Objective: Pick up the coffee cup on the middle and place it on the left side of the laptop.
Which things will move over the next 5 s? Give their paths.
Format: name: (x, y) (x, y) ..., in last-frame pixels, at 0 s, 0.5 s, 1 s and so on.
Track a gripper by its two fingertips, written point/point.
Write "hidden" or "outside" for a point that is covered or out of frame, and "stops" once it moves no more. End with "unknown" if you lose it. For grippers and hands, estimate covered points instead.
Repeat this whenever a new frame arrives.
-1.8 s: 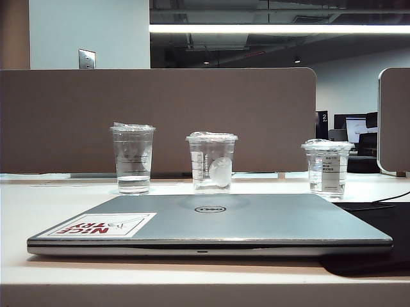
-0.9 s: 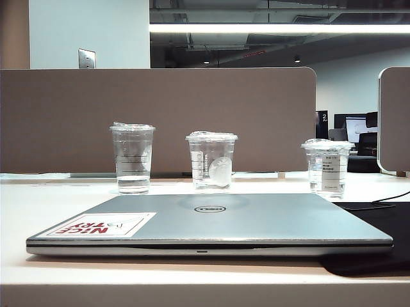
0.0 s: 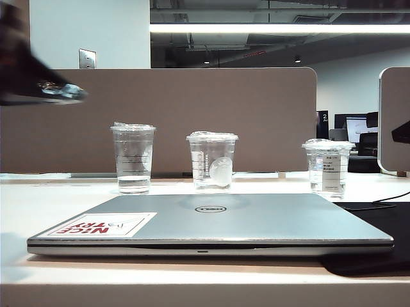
clear lidded coffee cup with round white logo: (212, 162) (212, 162) (212, 162) (212, 162) (212, 162) (212, 161) (214, 152) (200, 138) (115, 113) (55, 129) (49, 165)
robot's left gripper: (80, 91)/(82, 90) (143, 150)/(173, 141) (177, 175)/(207, 168) (192, 181)/(220, 175) (206, 177)/(231, 170) (207, 177)/(231, 169) (211, 173)/(232, 166) (203, 149)/(222, 141) (120, 117)/(143, 110) (36, 141)/(73, 138) (35, 177)/(72, 176)
robot's right gripper: outside outside outside outside outside outside outside outside outside (395, 124)/(395, 124) (370, 129)/(370, 129)

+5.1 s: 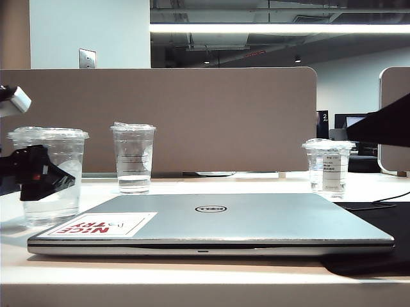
robot's left gripper: (38, 180)/(75, 179) (37, 187)/(80, 187) (19, 177)/(64, 174) (16, 150)/(59, 140) (40, 139)/(42, 138) (24, 126)/(26, 125) outside outside outside outside outside
robot's right gripper: (369, 129)/(369, 129) (369, 135)/(369, 135) (369, 134)/(369, 134) (394, 126)/(394, 126) outside outside outside outside outside outside outside

